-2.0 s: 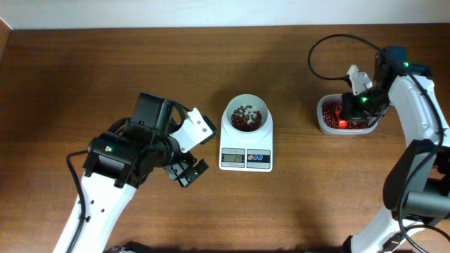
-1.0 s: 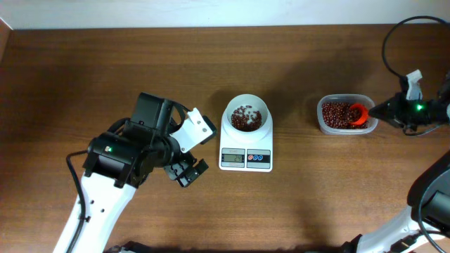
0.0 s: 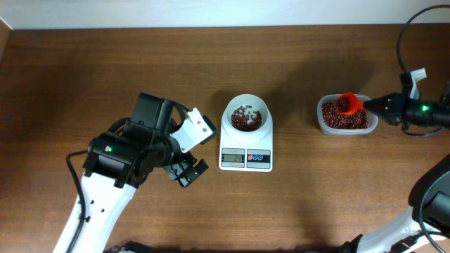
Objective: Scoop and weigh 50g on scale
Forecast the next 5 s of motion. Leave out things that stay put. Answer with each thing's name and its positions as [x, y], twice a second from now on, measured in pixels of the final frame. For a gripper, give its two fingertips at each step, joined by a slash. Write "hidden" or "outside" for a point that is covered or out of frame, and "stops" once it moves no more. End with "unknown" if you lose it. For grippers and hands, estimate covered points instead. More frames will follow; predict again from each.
red measuring scoop: [356, 105] [279, 93] [250, 101] [260, 107] [261, 109] [261, 104] [260, 102] [267, 99] [264, 99] [265, 96] [267, 94]
robot's right gripper: [364, 105]/[364, 105] [287, 92]/[287, 92] [258, 99]/[258, 99] [264, 104]/[264, 104] [265, 107]/[265, 107] [265, 100]/[266, 100] [266, 100]/[266, 100] [272, 97]/[273, 97] [268, 98]/[268, 98] stops

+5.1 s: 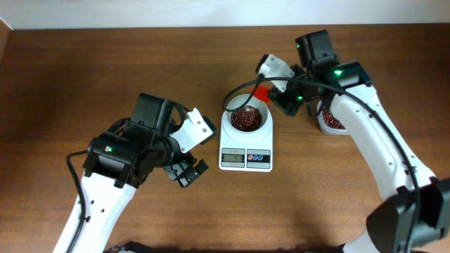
red measuring scoop: [268, 93] [353, 105] [358, 115] [356, 115] [356, 113] [359, 108] [362, 103] [341, 100] [306, 98] [270, 97] [264, 99]
robot's right gripper: [272, 93]/[272, 93] [362, 102]/[362, 102] [366, 112]/[367, 112] [348, 113]/[348, 113] [354, 114]/[354, 114] [366, 112]/[366, 112] [372, 104]/[372, 104] [328, 99]/[328, 99] [270, 102]/[270, 102] [270, 95]/[270, 95] [270, 97]/[270, 97]

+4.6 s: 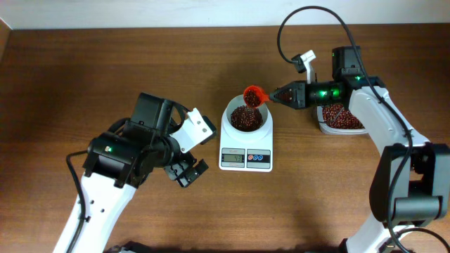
red measuring scoop: [263, 97] [264, 100] [265, 102] [264, 103] [263, 104] [319, 96] [362, 104] [363, 109] [374, 151] [373, 190] [314, 184]
robot's right gripper: [270, 95]/[270, 95] [271, 98]/[271, 98] [270, 102]/[270, 102] [271, 106]/[271, 106] [269, 106]/[269, 106] [328, 91]/[328, 91] [373, 111]/[373, 111] [369, 109]/[369, 109] [386, 101]/[386, 101] [363, 181]/[363, 181] [317, 183]/[320, 186]

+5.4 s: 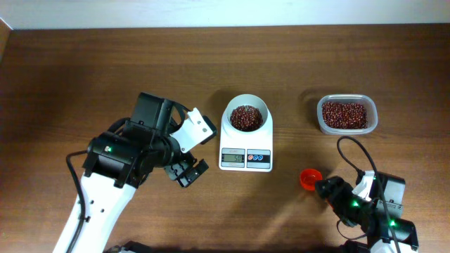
robot's right gripper: [316, 183]/[331, 201] [325, 162]/[334, 188] [326, 152]/[343, 171] [333, 157]/[357, 169] [332, 155]/[365, 158] [326, 158]/[359, 157] [336, 151]/[372, 153] [335, 151]/[371, 152] [326, 151]/[363, 152] stops

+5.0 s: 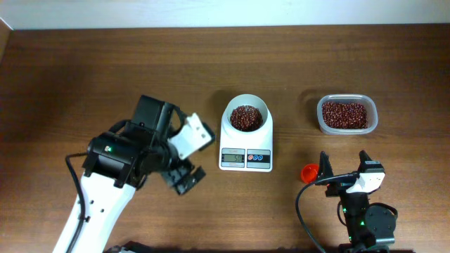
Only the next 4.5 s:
robot's left gripper: [181, 144]/[204, 175] [139, 184]/[173, 215] [95, 229]/[145, 244] [81, 249]/outside [115, 149]/[159, 155] [126, 149]/[166, 155] [130, 151]/[168, 157] stops

